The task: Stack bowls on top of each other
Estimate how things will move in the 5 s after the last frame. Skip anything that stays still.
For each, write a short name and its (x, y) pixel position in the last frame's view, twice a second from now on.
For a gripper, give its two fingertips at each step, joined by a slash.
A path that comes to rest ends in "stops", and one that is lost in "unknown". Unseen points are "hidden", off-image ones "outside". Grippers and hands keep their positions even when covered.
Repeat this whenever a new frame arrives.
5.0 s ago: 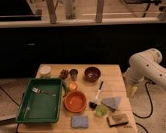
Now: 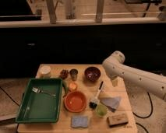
robot's right gripper: (115, 87)/(107, 73) (114, 86)/(105, 72) (112, 85)/(104, 71) (111, 84)/(103, 71) (110, 84)/(102, 71) (109, 84)/(101, 71) (109, 84)/(101, 72) (109, 84)/(100, 71) (108, 84)/(98, 72) (108, 84)/(96, 73) (107, 83)/(94, 75)

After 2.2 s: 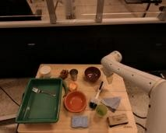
robot's right gripper: (110, 84)/(102, 71) (109, 84)/(101, 71) (109, 84)/(100, 72) (108, 84)/(99, 71) (108, 84)/(97, 72) (107, 84)/(95, 74) (107, 83)/(94, 75) (107, 83)/(95, 75) (102, 81)/(98, 78) (101, 80)/(100, 79) (101, 79)/(100, 78)

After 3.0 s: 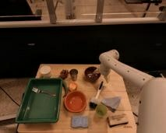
dark maroon bowl: (93, 74) (92, 75) (91, 75) (91, 76) (90, 76) (89, 77) (89, 77) (88, 77) (88, 78) (87, 78) (87, 79)
robot's right gripper: (107, 83)/(94, 75) (107, 83)/(95, 75) (102, 81)/(98, 78) (101, 80)/(100, 79) (101, 79)/(100, 78) (101, 77)/(100, 77) (100, 78)/(99, 77) (98, 79)/(97, 79) (96, 81)/(95, 81) (96, 83)/(95, 83) (95, 84)/(94, 84)

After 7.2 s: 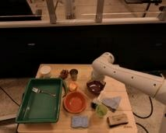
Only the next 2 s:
dark maroon bowl: (96, 86) (96, 86) (96, 86) (94, 85) (92, 85)
robot's right gripper: (104, 85)/(87, 83) (106, 84)/(89, 82) (108, 87)/(92, 84) (107, 90)/(94, 87) (102, 89)/(98, 88)

